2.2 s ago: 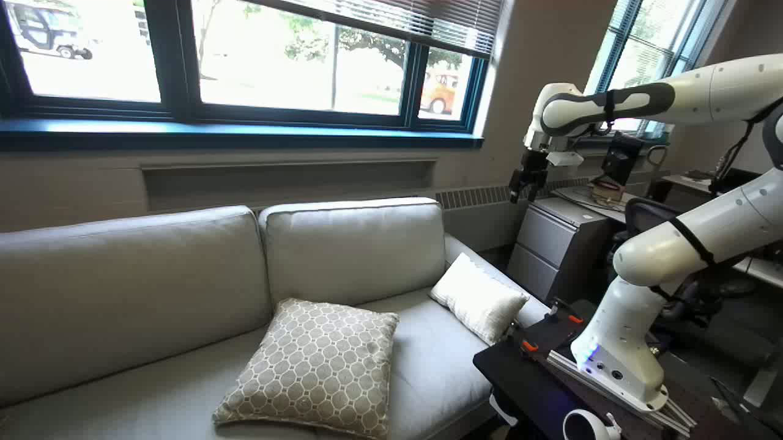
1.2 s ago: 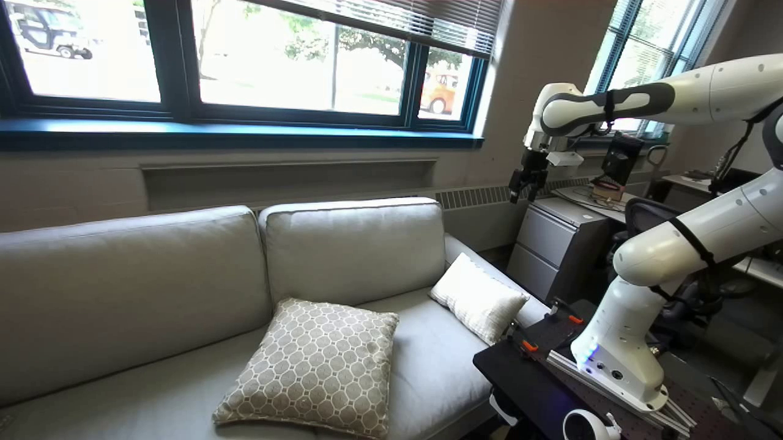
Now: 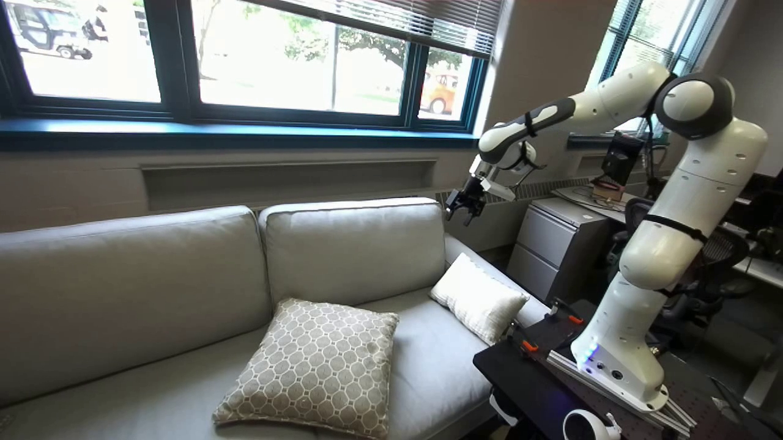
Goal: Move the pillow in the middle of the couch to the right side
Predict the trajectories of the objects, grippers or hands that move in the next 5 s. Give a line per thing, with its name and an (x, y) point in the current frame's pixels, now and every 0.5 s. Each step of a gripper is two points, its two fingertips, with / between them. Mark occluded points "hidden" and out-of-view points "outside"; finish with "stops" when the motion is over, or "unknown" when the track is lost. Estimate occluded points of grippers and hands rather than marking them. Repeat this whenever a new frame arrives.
gripper: (466, 224)/(449, 219) (449, 237)/(432, 233) (446, 234)/(430, 231) (429, 250)/(413, 245) (420, 267)/(405, 261) (415, 286)/(400, 279) (408, 300)/(393, 293) (408, 298)/(393, 292) (408, 317)/(392, 311) (403, 329)/(386, 321) (398, 321)/(383, 308)

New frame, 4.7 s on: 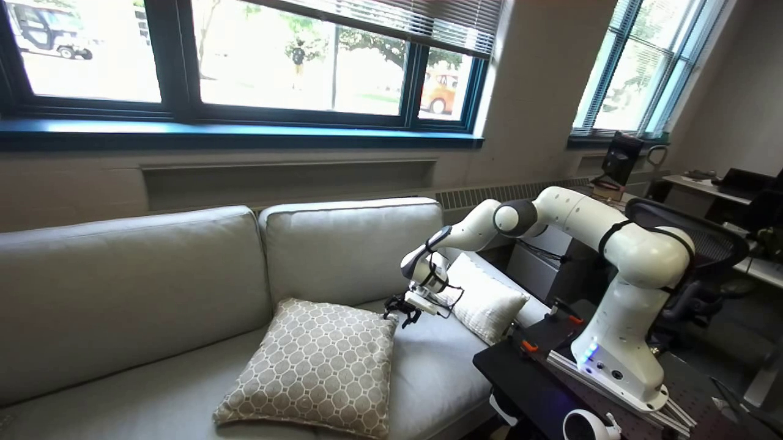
gripper: (402, 326)/(385, 317) (392, 317)/(378, 303) (388, 318)/(377, 302) (400, 328)/(388, 314) (399, 333)/(387, 321) (392, 332)/(380, 321) (392, 330)/(382, 322) (389, 329)/(385, 326) (386, 328)/(385, 328) (386, 321)/(385, 320) (393, 316)/(392, 316)

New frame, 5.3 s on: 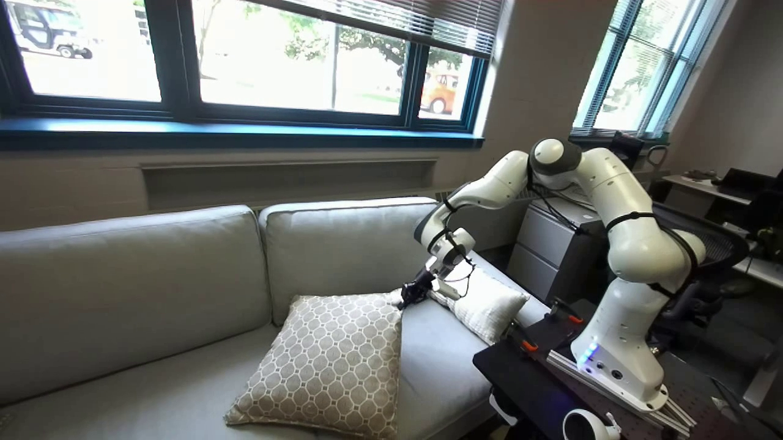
gripper: (401, 308)/(400, 308) (433, 280)/(432, 279) (479, 295)/(475, 293) (461, 302)/(451, 300) (438, 285)/(426, 281) (420, 291)/(408, 286) (416, 299)/(404, 295) (422, 302)/(410, 298) (415, 328)/(403, 322) (403, 331)/(393, 323) (399, 331)/(392, 324)

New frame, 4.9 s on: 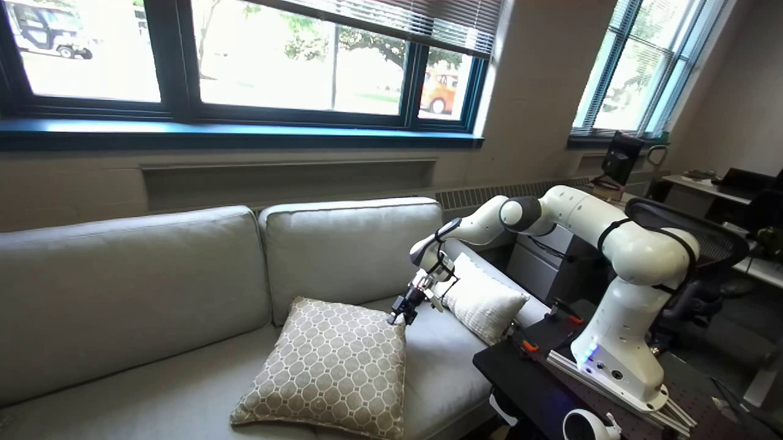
beige patterned pillow: (333, 369) (333, 369) (332, 369) (333, 366) (349, 362) (376, 355) (408, 347) (441, 338) (451, 335) stops
gripper: (399, 330)/(391, 323) (396, 330)/(394, 327) (393, 327)/(392, 326) (397, 316)/(396, 315) (405, 309)/(404, 308) (436, 297)/(435, 297) (482, 284)/(480, 283) (520, 286)/(518, 284) (532, 262)/(530, 261) (522, 255)/(513, 253) (498, 275)/(489, 276)

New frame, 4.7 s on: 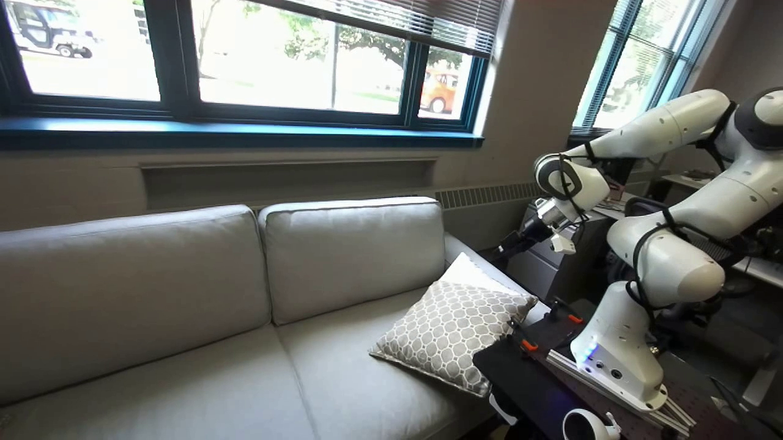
gripper: (504, 259)/(494, 257) (500, 290)/(490, 291) (503, 297)/(491, 299) (497, 299)/(484, 302) (514, 278)/(495, 279) (532, 263)/(512, 262) (517, 272)/(499, 271) (504, 305)/(486, 306) (504, 333)/(489, 335) (492, 326)/(487, 327) (475, 297)/(475, 297)

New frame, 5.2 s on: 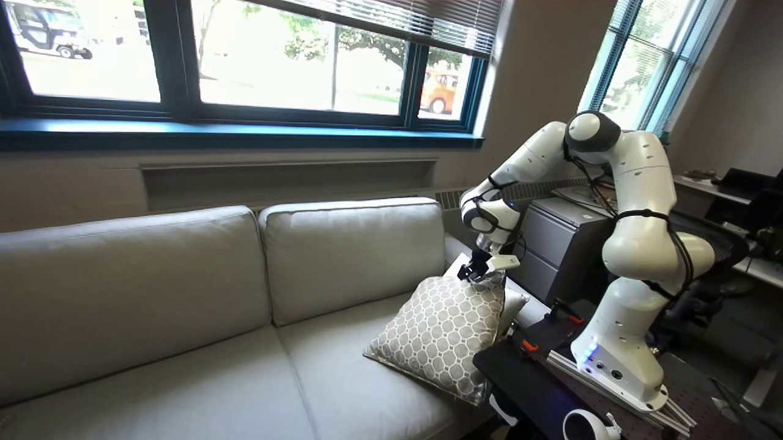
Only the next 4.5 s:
beige patterned pillow: (443, 332) (446, 330) (445, 329) (445, 329) (445, 329) (444, 328) (442, 328) (439, 323) (433, 310) (428, 297)
gripper: (467, 284)/(466, 284) (466, 254)/(465, 254) (473, 231)/(471, 232) (500, 251)/(488, 255) (524, 295)/(506, 295) (511, 321)/(495, 314) (498, 313)/(491, 309) (490, 294)/(489, 294) (477, 274)/(477, 274) (464, 247)/(464, 247)

